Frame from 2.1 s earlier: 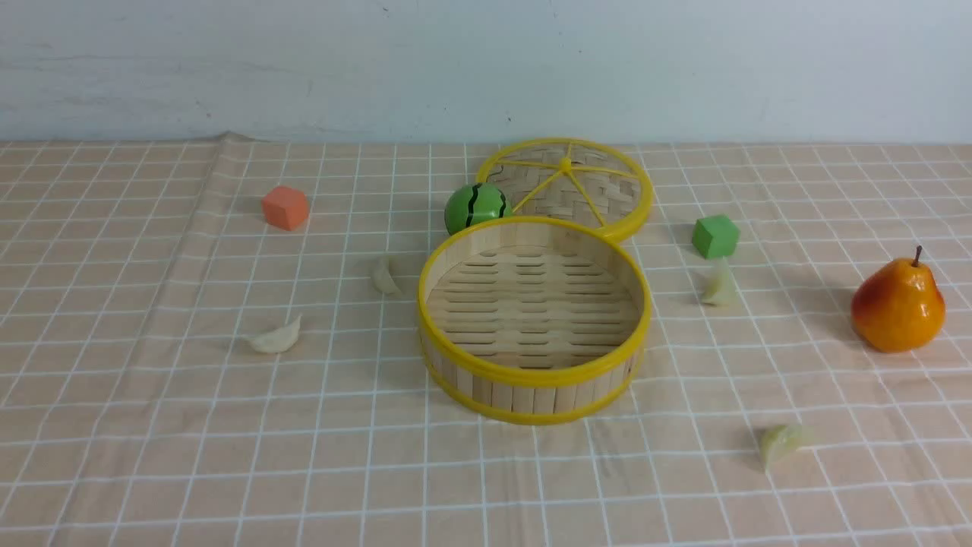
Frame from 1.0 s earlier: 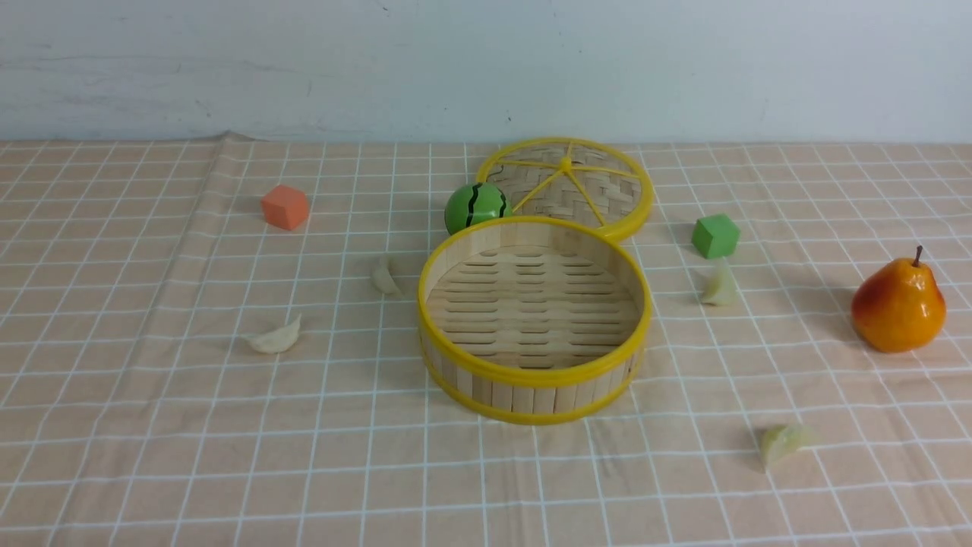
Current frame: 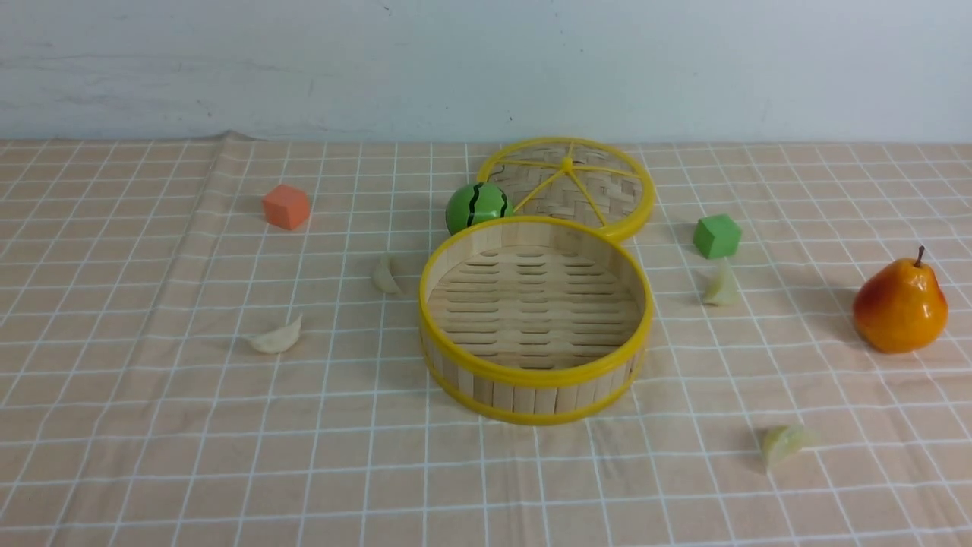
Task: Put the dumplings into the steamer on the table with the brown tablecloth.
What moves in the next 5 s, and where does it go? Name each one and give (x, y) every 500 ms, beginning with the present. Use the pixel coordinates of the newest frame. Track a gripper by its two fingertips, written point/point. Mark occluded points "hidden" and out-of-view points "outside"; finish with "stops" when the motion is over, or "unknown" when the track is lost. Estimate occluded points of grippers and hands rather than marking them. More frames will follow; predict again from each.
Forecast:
white dumpling: (276, 337) (276, 337) (276, 337) (276, 337) (276, 337) hidden hidden (504, 280) (494, 283) hidden hidden
white dumpling: (386, 277) (386, 277) (386, 277) (386, 277) (386, 277) (386, 277) (386, 277) (386, 277) (386, 277) (431, 302) (476, 327)
robot's left gripper: outside outside (162, 169)/(162, 169) (160, 342)/(160, 342) (287, 301)/(301, 303) (260, 331)/(294, 347) (451, 224)/(476, 228) (472, 251)/(524, 257) (360, 246)/(409, 244) (380, 245)/(396, 246) (505, 331)/(521, 337)
robot's right gripper: outside outside outside (945, 490)/(947, 489) (937, 463)/(940, 462) (927, 459)/(933, 457) (924, 449)/(931, 447) (922, 447)/(931, 444) stops

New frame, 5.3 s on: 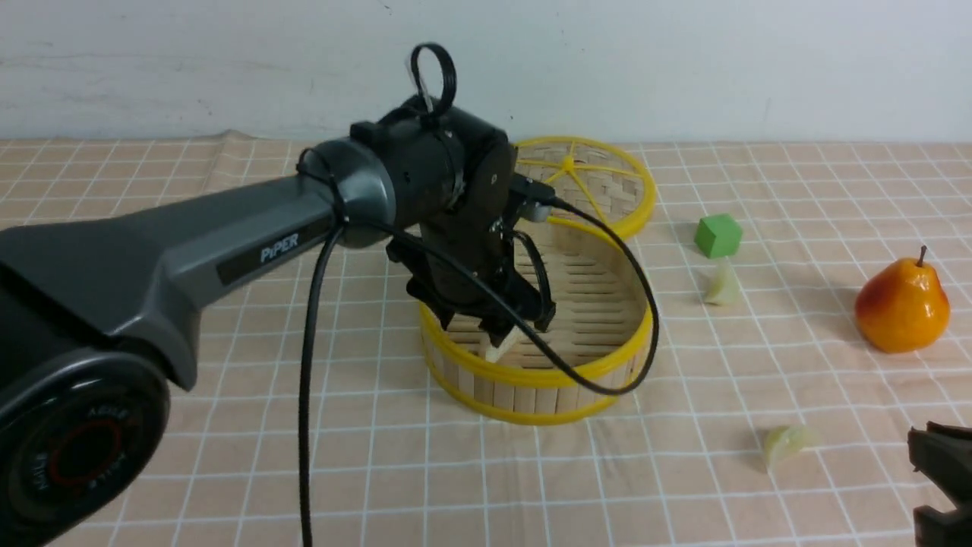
pale green dumpling: (718, 287) (718, 287) (718, 287) (718, 287) hidden hidden (566, 296) stops
pale green dumpling: (782, 444) (782, 444) (782, 444) (782, 444) (782, 444) (782, 444) (782, 444) (782, 444) hidden (776, 413) (786, 409)
robot's left gripper: (460, 319)/(504, 340) (406, 130)/(412, 131) (123, 473)/(123, 473) (83, 537)/(83, 537) (77, 521)/(77, 521) (82, 510)/(82, 510) stops
robot's right gripper: (914, 444)/(931, 439) (851, 467)/(896, 460) (736, 329)/(793, 327) (696, 281)/(738, 283) (713, 222)/(740, 222) (556, 266)/(582, 260) (626, 254)/(696, 234) (744, 433)/(808, 431) (757, 442)/(792, 439) (792, 409)/(792, 409) (761, 372)/(834, 374)

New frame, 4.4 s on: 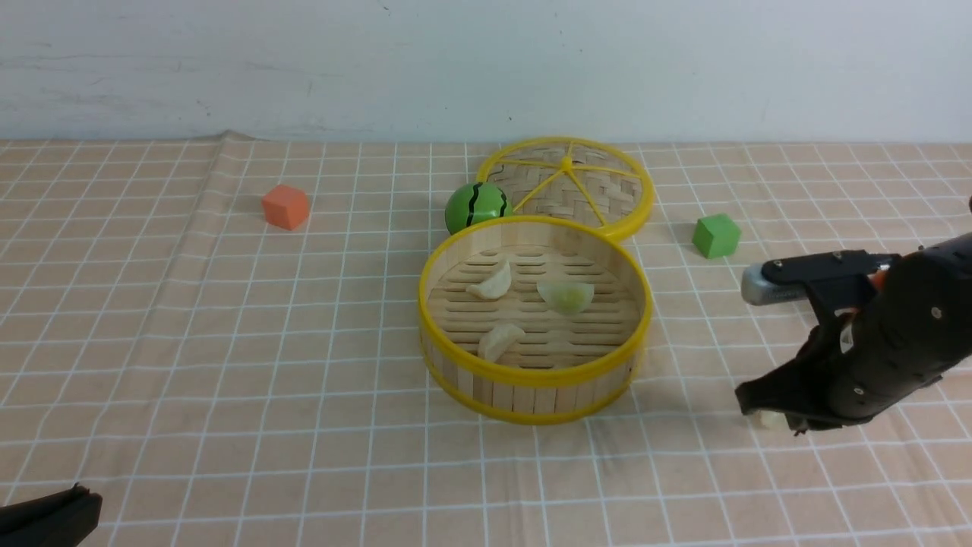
pale green dumpling: (775, 413) (784, 409) (759, 385) (682, 330) (595, 328) (563, 328) (566, 321) stops
robot's right gripper: (790, 415)/(790, 415) (778, 379)/(837, 379) (759, 392)/(798, 394) (753, 321)/(787, 324) (561, 294)/(590, 292) (566, 224)/(627, 214) outside outside outside outside outside

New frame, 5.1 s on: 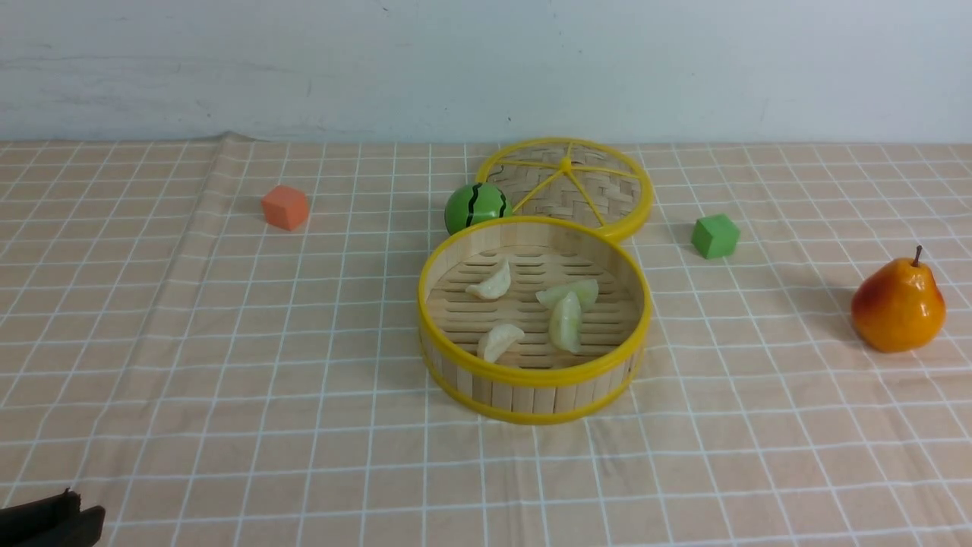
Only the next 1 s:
robot's left gripper: (69, 511)/(88, 523) outside outside

